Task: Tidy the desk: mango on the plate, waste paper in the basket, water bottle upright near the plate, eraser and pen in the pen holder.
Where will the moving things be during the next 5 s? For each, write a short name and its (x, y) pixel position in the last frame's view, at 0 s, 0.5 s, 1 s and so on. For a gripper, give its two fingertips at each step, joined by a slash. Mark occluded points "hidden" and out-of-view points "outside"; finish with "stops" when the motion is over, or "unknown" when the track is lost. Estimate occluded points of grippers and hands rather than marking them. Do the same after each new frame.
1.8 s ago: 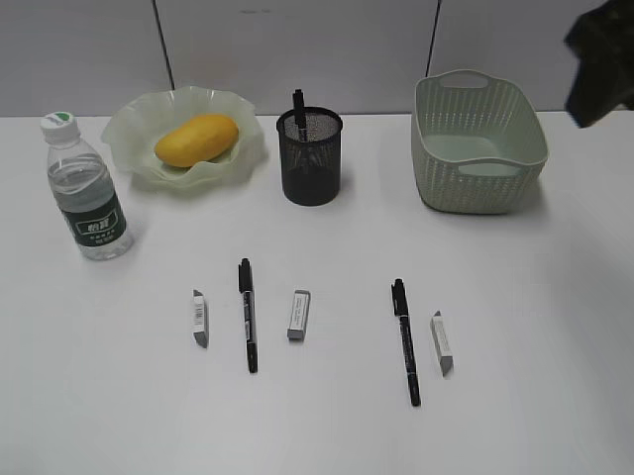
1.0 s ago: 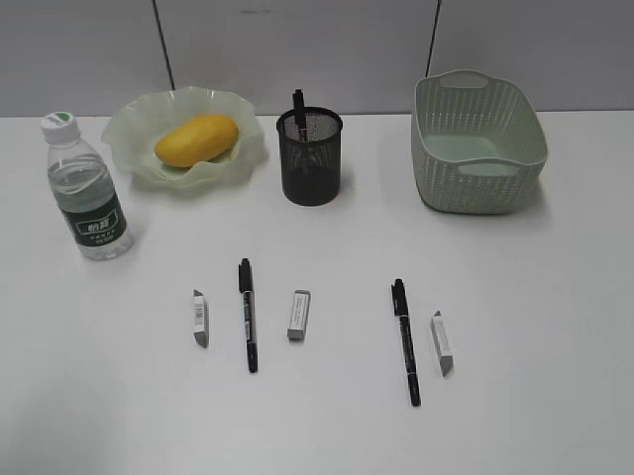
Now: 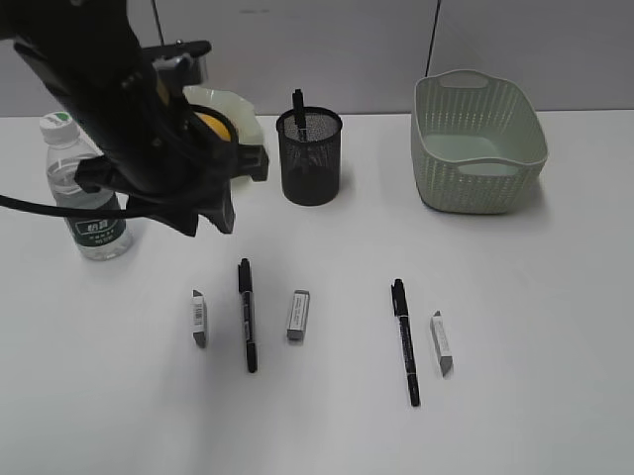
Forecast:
black marker pen: (248, 315) (248, 315) (248, 315) (248, 315) (248, 315) (247, 294) (271, 188) (306, 64) (298, 61) (299, 79) (310, 121)
robot's left gripper: (197, 224)/(228, 221) (212, 270)/(263, 267) (232, 267)/(278, 262) (228, 262)/(273, 257) (230, 291)/(271, 287) (247, 288)/(257, 287) (263, 139)/(274, 137) (323, 8)/(332, 8) (295, 22)/(304, 23) (297, 55)/(306, 56) (275, 45)/(321, 50)

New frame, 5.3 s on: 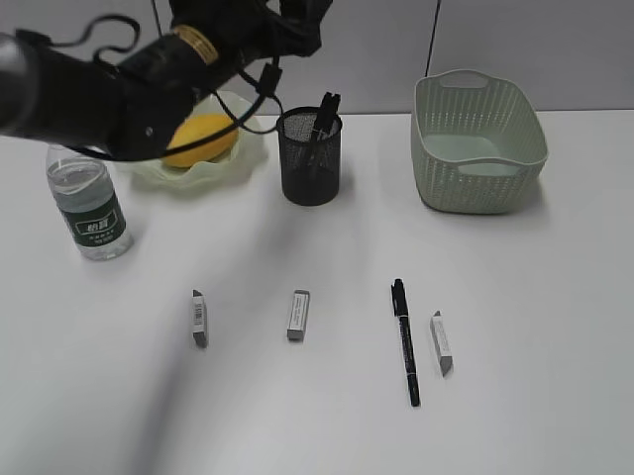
black marker pen: (406, 340) (406, 340) (406, 340) (406, 340) (406, 340) (406, 340) (406, 340) (406, 340) (406, 340) (397, 300) (377, 208)
robot's left gripper: outside (145, 2)/(186, 10) outside outside stops
robot's right gripper: outside outside outside outside (457, 229)/(497, 225) (399, 249)/(435, 246) (391, 277)/(423, 272) (388, 282)/(418, 277) (389, 302)/(417, 297) (391, 303)/(411, 300) (394, 297)/(407, 295)

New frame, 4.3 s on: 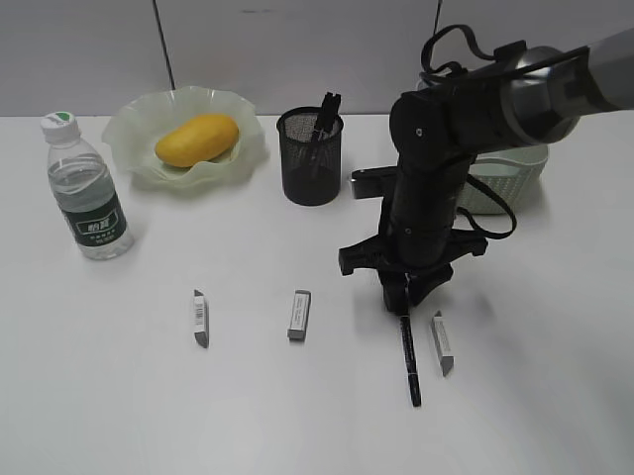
black marker pen: (406, 340) (386, 249) (365, 157) (338, 78) (296, 68) (294, 81) (297, 91) (297, 104) (310, 132) (319, 144) (319, 144)
robot's right gripper: (390, 301)/(412, 298) (394, 302)/(407, 300) (384, 229)/(398, 228) outside/(342, 1) (283, 15)/(295, 14) (272, 48)/(283, 42) (277, 53)/(288, 47) (282, 61)/(295, 55) (273, 46)/(304, 31) outside (492, 85)/(526, 64)

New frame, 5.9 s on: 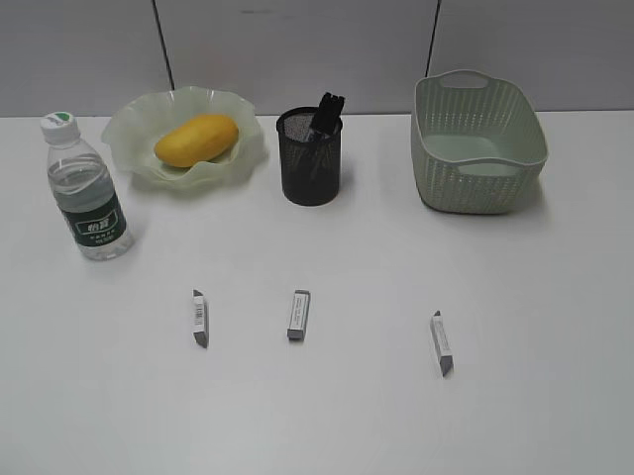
grey and white eraser: (200, 319) (200, 319) (200, 319) (200, 319) (200, 319) (200, 319) (200, 319) (200, 318) (192, 296) (260, 72) (305, 3)
robot's left gripper: outside outside outside outside (105, 269)/(153, 269) (170, 278)/(209, 277) (181, 298)/(217, 298) (192, 304)/(212, 304) (199, 275)/(207, 275) (259, 48)/(267, 46) outside

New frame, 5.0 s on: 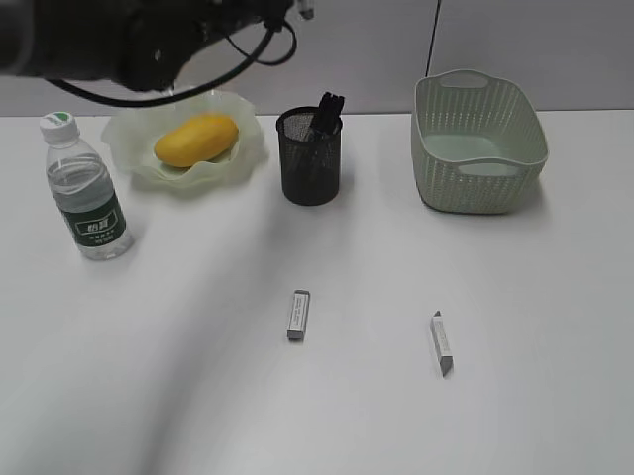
grey and white eraser: (305, 3) (309, 84) hidden hidden hidden (306, 174) stops
robot's left gripper: outside (318, 52)/(324, 52) (312, 90)/(318, 91) (312, 111)/(319, 112) (298, 69)/(327, 71) outside outside outside stops
robot's right gripper: outside outside outside outside outside outside outside (574, 65)/(631, 66) (464, 164)/(516, 156) (442, 250)/(486, 246) (419, 296)/(462, 290)

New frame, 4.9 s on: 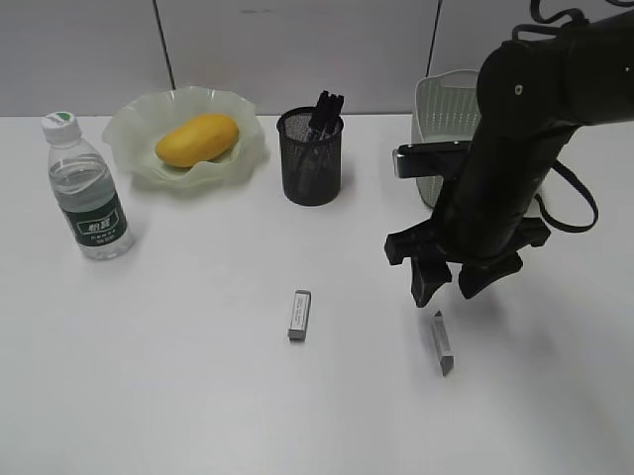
grey and white eraser: (442, 343) (442, 343) (442, 343) (442, 343) (422, 281) (386, 170) (350, 59) hidden hidden hidden hidden
robot's right gripper: (419, 296)/(462, 290) (421, 309)/(464, 302) (423, 318)/(462, 312) (424, 326)/(457, 323) (432, 324)/(442, 323) (406, 214)/(416, 214) (349, 19)/(359, 19) (297, 84)/(305, 81) (290, 104)/(298, 101) (301, 104)/(308, 100) (289, 98)/(318, 84)

